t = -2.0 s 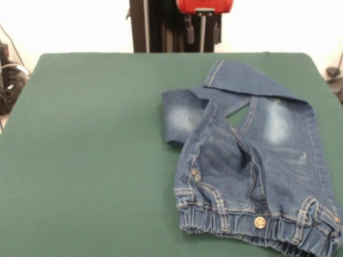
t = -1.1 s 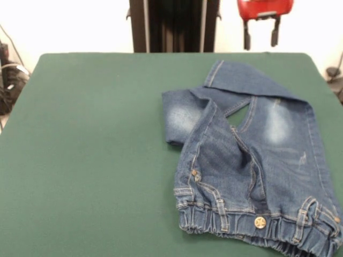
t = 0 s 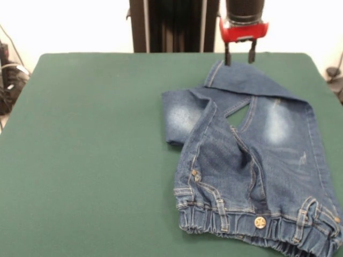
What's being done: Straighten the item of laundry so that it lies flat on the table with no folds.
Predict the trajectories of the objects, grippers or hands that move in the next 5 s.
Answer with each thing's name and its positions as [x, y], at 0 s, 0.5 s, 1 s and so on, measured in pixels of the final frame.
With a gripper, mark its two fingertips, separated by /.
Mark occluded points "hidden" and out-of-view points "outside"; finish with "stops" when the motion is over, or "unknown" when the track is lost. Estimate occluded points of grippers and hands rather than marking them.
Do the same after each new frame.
gripper: [250, 63]/[233, 66] [239, 67]/[224, 69] [238, 74]/[222, 76] [231, 75]/[222, 77] [225, 76]/[224, 76] [227, 76]/[226, 76] [242, 74]/[241, 74] [263, 71]/[262, 71] [276, 67]/[274, 67] [264, 69]/[263, 69] [261, 64]/[260, 64]

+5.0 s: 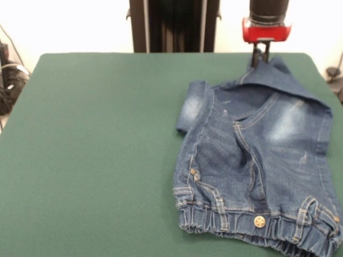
blue denim jeans: [260, 157] [259, 154] [259, 150] [261, 149] [261, 148] [262, 147] [262, 144] [263, 142] [264, 141] [264, 141] [262, 152]
gripper: [262, 66]/[261, 66] [258, 55]/[256, 55] [261, 44]/[260, 44] [272, 43]/[271, 43] [274, 44]/[273, 44] [275, 39]/[274, 39] [282, 28]/[281, 28] [290, 20]/[289, 20] [291, 20]/[289, 20] [293, 20]/[292, 20] [308, 16]/[288, 19]

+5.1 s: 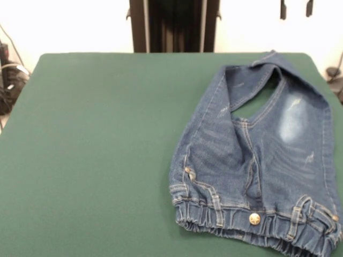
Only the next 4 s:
gripper: [309, 16]/[290, 19] [305, 20]/[286, 22] [283, 26]/[264, 28] [255, 28]/[236, 28] [246, 33]/[227, 32] [245, 48]/[225, 47] [255, 78]/[233, 77] [253, 111]/[230, 109] [221, 120]/[198, 116]

